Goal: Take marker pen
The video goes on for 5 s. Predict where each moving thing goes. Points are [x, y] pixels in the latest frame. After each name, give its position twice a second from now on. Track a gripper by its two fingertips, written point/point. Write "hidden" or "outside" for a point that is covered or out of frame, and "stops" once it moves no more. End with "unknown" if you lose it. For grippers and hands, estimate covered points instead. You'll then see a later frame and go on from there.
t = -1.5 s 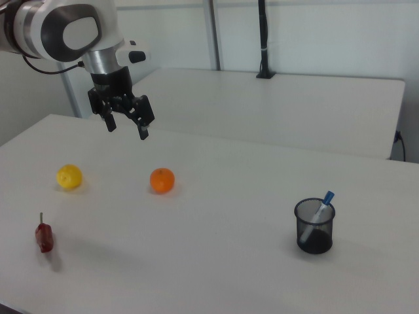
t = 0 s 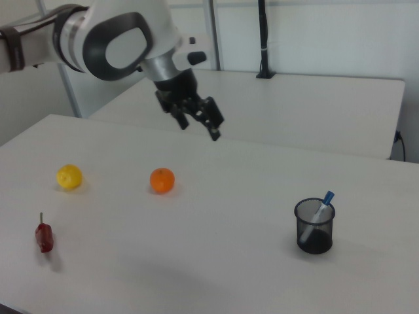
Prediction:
white marker pen with blue cap: [317, 217] [317, 217] [317, 217] [317, 217] [317, 217] [317, 217] [316, 217] [316, 207] [316, 190] [274, 161] [208, 141]
gripper: [220, 136]/[191, 127] [292, 150]/[265, 136] [322, 165]/[297, 148] [341, 188]/[317, 169] [350, 204]/[327, 185] [345, 198]/[331, 188] [342, 198]/[330, 189] [335, 200]/[330, 197] [337, 178]/[332, 175] [316, 131]/[311, 128] [227, 117]/[223, 114]

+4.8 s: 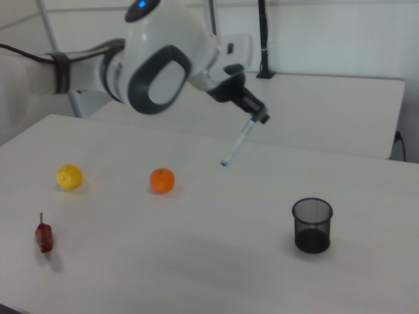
white marker pen with blue cap: [240, 140] [153, 142] [131, 168] [111, 194] [94, 217] [97, 221] [101, 225] stops
gripper: [266, 119]/[261, 115] [180, 126]/[175, 123] [127, 155]/[122, 153] [117, 185]/[112, 183] [114, 205]/[109, 204] [118, 209]/[113, 207] [120, 208]/[110, 205] [128, 198]/[104, 189] [128, 156]/[102, 146] [134, 138]/[108, 125] [148, 131]/[116, 124]

